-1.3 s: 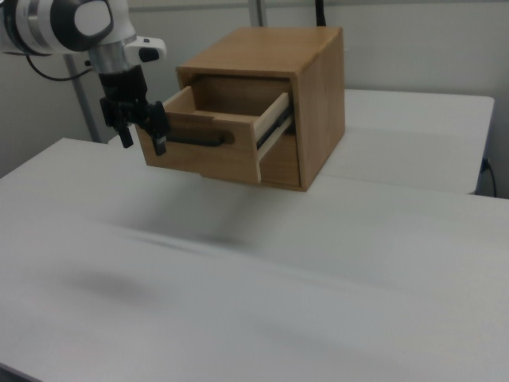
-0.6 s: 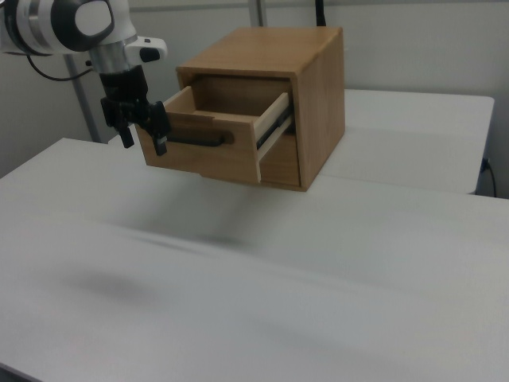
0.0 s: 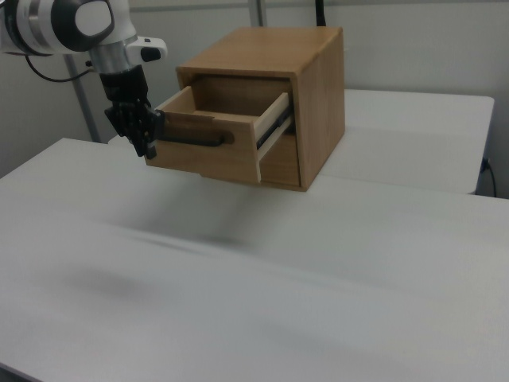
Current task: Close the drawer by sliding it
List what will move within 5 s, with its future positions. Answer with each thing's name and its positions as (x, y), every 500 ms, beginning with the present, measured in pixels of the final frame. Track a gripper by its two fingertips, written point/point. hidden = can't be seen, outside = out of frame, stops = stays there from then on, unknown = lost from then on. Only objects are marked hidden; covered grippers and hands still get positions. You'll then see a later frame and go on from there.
wooden drawer with black handle: (221, 125) (221, 125) (221, 125) (221, 125) (222, 124) (231, 116) (239, 107) (245, 101) (249, 96) (254, 91) (254, 90)
gripper: (153, 156)/(144, 155) (150, 158)/(149, 158) (150, 162)/(149, 162) (168, 167)/(166, 167) (183, 172)/(182, 172) (194, 157)/(193, 157) (211, 141)/(209, 141) (223, 126)/(222, 126) (235, 115)/(234, 115) (240, 113)/(239, 113) (242, 112)/(240, 112)

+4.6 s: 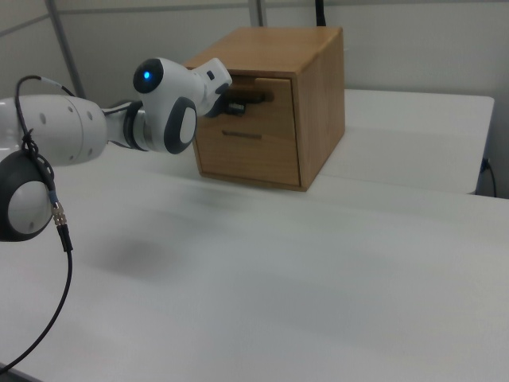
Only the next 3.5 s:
gripper: (240, 113)/(239, 113) (242, 112)/(241, 112) (243, 119)/(242, 119) (230, 145)/(229, 145) (187, 159)/(186, 158) (154, 154)/(152, 153) (160, 155)/(142, 152) (167, 153)/(132, 147)

